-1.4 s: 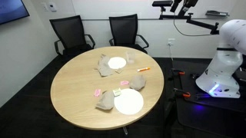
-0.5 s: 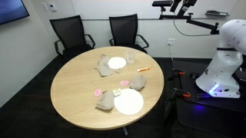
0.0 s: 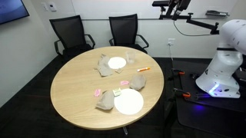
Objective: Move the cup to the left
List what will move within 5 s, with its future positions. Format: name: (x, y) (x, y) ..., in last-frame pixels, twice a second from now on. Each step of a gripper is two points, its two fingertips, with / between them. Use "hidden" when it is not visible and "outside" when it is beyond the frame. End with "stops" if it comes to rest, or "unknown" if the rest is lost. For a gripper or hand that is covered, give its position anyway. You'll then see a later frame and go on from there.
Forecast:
gripper: (167, 16)/(173, 20) (155, 25)/(160, 29) (147, 30)/(150, 35) (144, 35)/(144, 40) (141, 40)/(142, 45) (138, 43)/(140, 49) (136, 47)/(137, 54) (133, 50)/(134, 57) (131, 54)/(134, 60) (132, 58)/(133, 61) (132, 59)/(132, 59)

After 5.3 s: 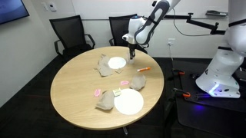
clear plastic cup: (130, 58) (129, 52) (126, 52) (122, 52) (119, 56) (116, 63) (114, 69) (112, 74) (111, 78) stops
gripper: (131, 59)/(131, 59) (129, 54)/(129, 55) (128, 52)/(128, 53) (124, 55)/(124, 55) (120, 59)/(120, 59) (118, 66)/(118, 67) (114, 73)/(115, 73) (112, 78)/(112, 79) (111, 80)/(112, 82) (108, 76)/(110, 84) (108, 65)/(109, 76)

